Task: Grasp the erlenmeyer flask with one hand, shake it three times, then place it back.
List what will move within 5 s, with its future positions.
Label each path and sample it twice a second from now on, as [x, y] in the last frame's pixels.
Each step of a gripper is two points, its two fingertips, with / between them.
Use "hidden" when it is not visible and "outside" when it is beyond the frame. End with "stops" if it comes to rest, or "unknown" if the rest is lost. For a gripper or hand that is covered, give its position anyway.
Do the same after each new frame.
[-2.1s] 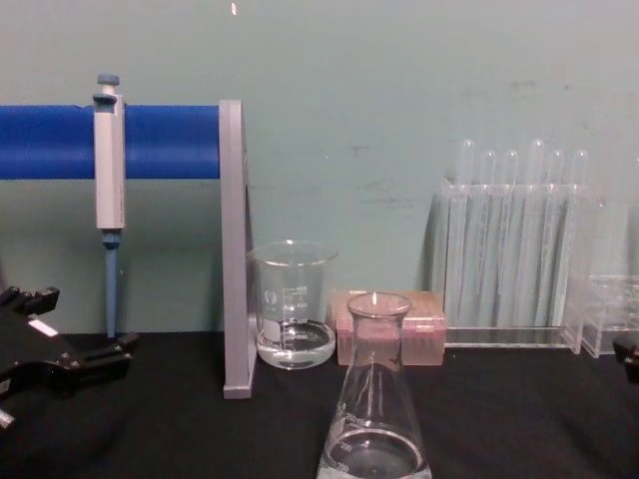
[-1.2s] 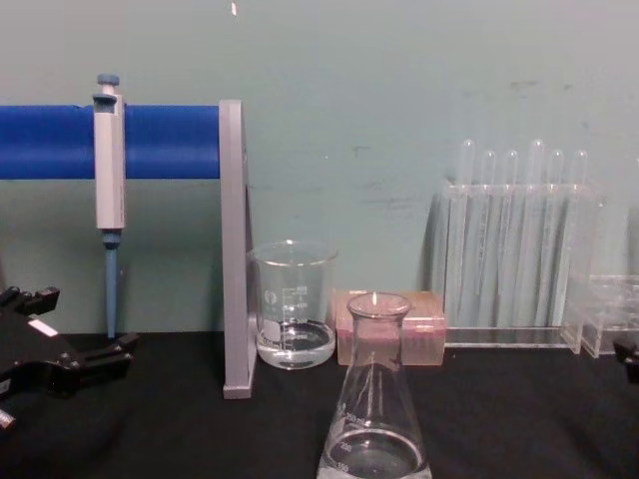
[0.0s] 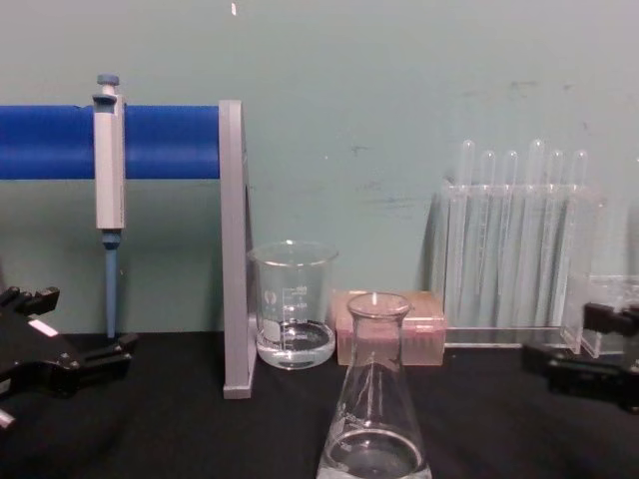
glass erlenmeyer flask: [375, 409] [375, 409] [375, 409] [375, 409] [375, 409] [375, 409] [376, 409] [377, 408] [388, 388] [420, 328] [457, 263]
robot's right gripper: [530, 351]/[589, 312] [449, 353]/[507, 310] [387, 352]/[446, 310] [349, 351]/[409, 311] [332, 348]/[392, 309] [326, 349]/[386, 309] [330, 345]/[382, 311] [344, 336]/[371, 318] [351, 324]/[378, 307] [393, 233]/[423, 221] [437, 166]/[469, 157]

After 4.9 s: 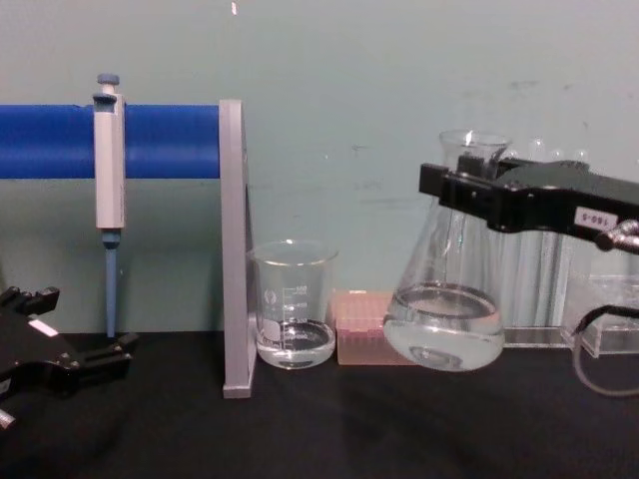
glass erlenmeyer flask: [454, 265] [470, 255] [468, 263] [422, 294] [373, 344] [391, 321] [408, 298] [445, 284] [488, 273] [531, 262] [478, 279]
robot's right gripper: [431, 172]/[463, 162] [447, 162]/[479, 153] [445, 170]/[476, 161] [393, 194]/[421, 180] [338, 230]/[361, 208] [324, 253]/[342, 225] [368, 201]/[394, 186] [463, 173]/[496, 165] [519, 173]/[554, 167] [530, 175]/[566, 169] [452, 188]/[483, 177]

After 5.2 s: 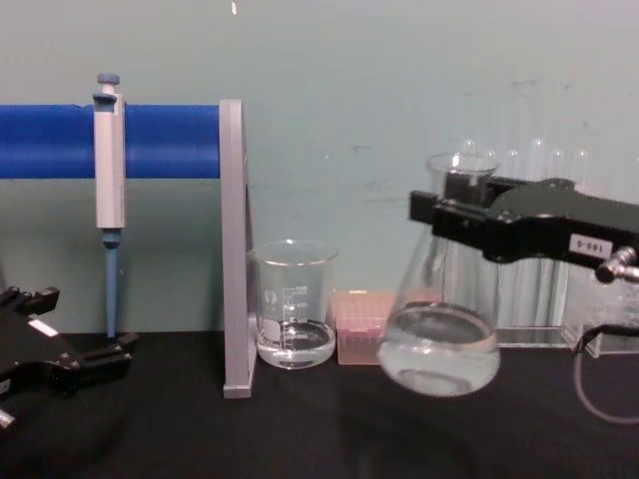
glass erlenmeyer flask: [447, 289] [410, 337] [384, 367] [407, 333] [430, 298] [510, 264] [574, 256] [554, 260] [523, 267] [479, 280] [453, 303]
robot's right gripper: [416, 200]/[445, 185] [355, 241]/[377, 218] [338, 275]/[354, 244] [349, 250]/[368, 225] [404, 202]/[432, 189] [491, 176]/[524, 168] [556, 174]/[593, 170] [559, 177]/[595, 173] [503, 181]/[537, 175] [453, 191]/[482, 181] [426, 210]/[454, 198]

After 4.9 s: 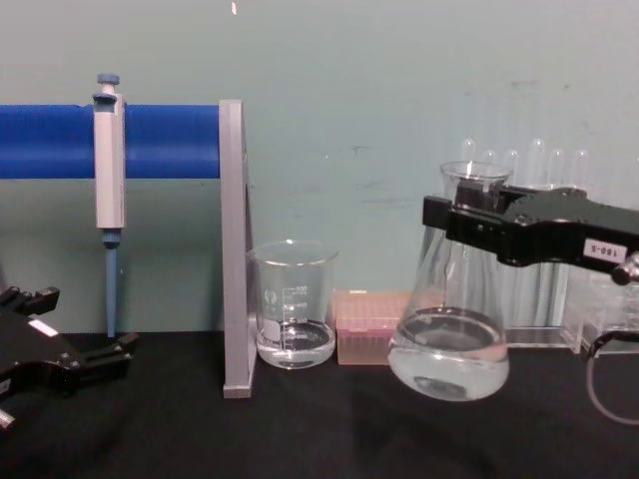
glass erlenmeyer flask: [457, 295] [439, 334] [429, 367] [426, 386] [424, 401] stops
robot's right gripper: [432, 204]/[459, 192] [408, 249]/[434, 235] [399, 283]/[425, 268] [395, 301]/[421, 286] [392, 320]/[418, 304] [392, 325]/[418, 309] [393, 325]/[418, 309] [380, 332]/[430, 301] [380, 337]/[436, 302] [434, 347]/[486, 310] [481, 343]/[527, 302]

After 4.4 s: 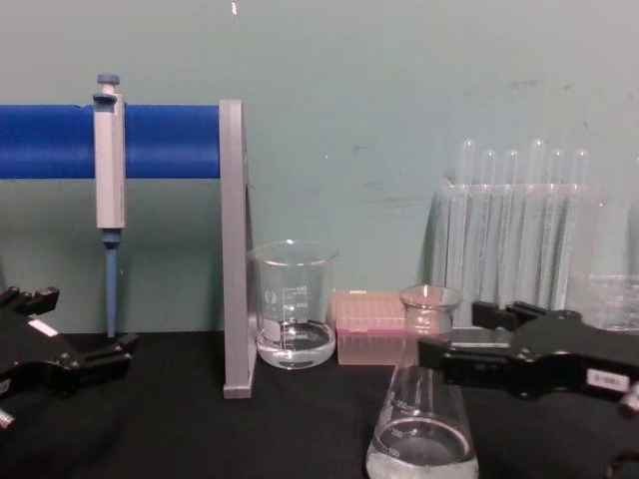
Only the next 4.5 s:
robot's right gripper: [424, 346]/[477, 309] [473, 350]/[520, 309] [509, 266]/[562, 237] [546, 232]/[618, 217] [554, 300]/[630, 284] [549, 335]/[624, 317] stops

